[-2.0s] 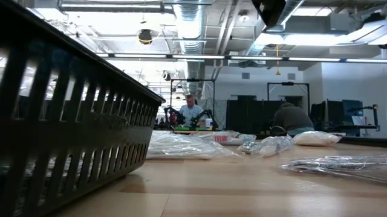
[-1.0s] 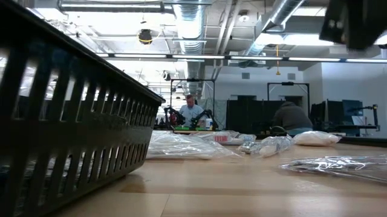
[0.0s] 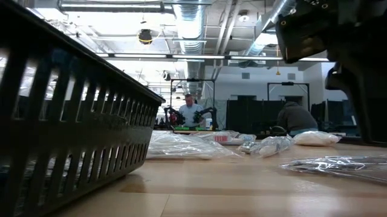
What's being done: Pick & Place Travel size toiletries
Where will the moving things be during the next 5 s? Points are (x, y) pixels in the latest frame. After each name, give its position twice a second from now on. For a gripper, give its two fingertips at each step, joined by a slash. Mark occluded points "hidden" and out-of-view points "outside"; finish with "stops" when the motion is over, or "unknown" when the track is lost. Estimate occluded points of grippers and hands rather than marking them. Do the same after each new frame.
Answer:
small clear toiletry bag: hidden hidden hidden hidden hidden (366, 156) (324, 154) stops
clear bag of metal sticks: (345, 168) (345, 168) (345, 168) (343, 169) (340, 170) (336, 172) stops
robot's right gripper: (377, 143)/(369, 145) (378, 146)/(371, 147) (386, 169)/(376, 168) (384, 178)/(374, 176) (377, 175)/(364, 175) (348, 169)/(344, 167) (324, 123)/(321, 123) (333, 122)/(332, 122) (325, 122)/(310, 118) (348, 148)/(310, 133) (347, 162)/(317, 149)

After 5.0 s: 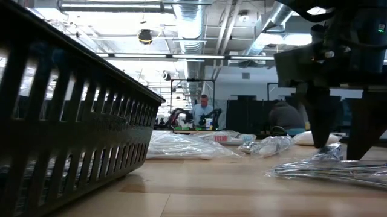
small clear toiletry bag: (324, 154) (320, 153) (295, 114) hidden hidden hidden hidden hidden hidden hidden hidden
robot's right gripper: (347, 162)/(317, 149) (338, 159)/(328, 155) (323, 122)/(315, 120) outside outside outside outside outside outside outside outside

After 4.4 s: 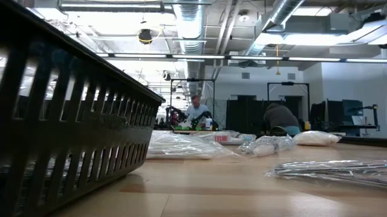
small clear toiletry bag: hidden hidden hidden hidden (51, 7) (36, 8) (44, 23) hidden hidden hidden (71, 27)
robot's left gripper: outside outside outside (55, 19)/(31, 0) outside outside outside outside outside outside (39, 60)/outside
robot's right gripper: outside outside outside outside/(344, 15) outside outside outside outside outside outside outside

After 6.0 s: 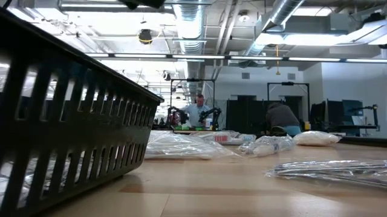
robot's left gripper: (165, 7)/outside (180, 57)/(175, 53) (159, 72)/(161, 71) (158, 79)/(162, 76) (138, 133)/(144, 131) (134, 138)/(143, 134) (148, 131)/(156, 124) (143, 136)/(151, 128) (149, 132)/(157, 122) (158, 140)/(165, 130) (160, 139)/(162, 135)

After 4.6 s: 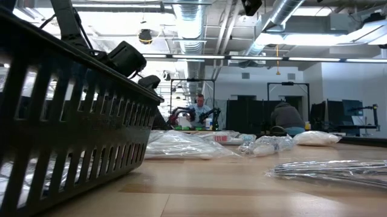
clear bag of white items: (160, 136) (160, 136) (160, 136) (160, 136) (160, 136) (160, 136) (166, 133) (173, 128) (164, 67) (162, 24) (164, 5)
robot's left gripper: (158, 141)/(166, 131) (161, 136)/(161, 136) (163, 100)/(163, 100) (138, 118)/(140, 113) (143, 141)/(151, 125) (149, 137)/(155, 125) (154, 129)/(154, 128) (162, 113)/(162, 113) (157, 39)/(157, 39) outside outside

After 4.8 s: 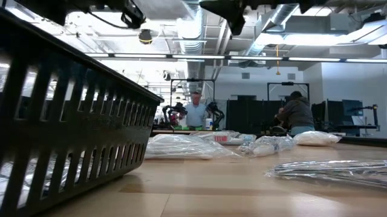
clear bag of white items: (164, 5) hidden hidden hidden hidden hidden hidden hidden (158, 1) (169, 2) (179, 3)
robot's right gripper: outside/(201, 2) outside outside outside outside outside outside outside outside outside outside

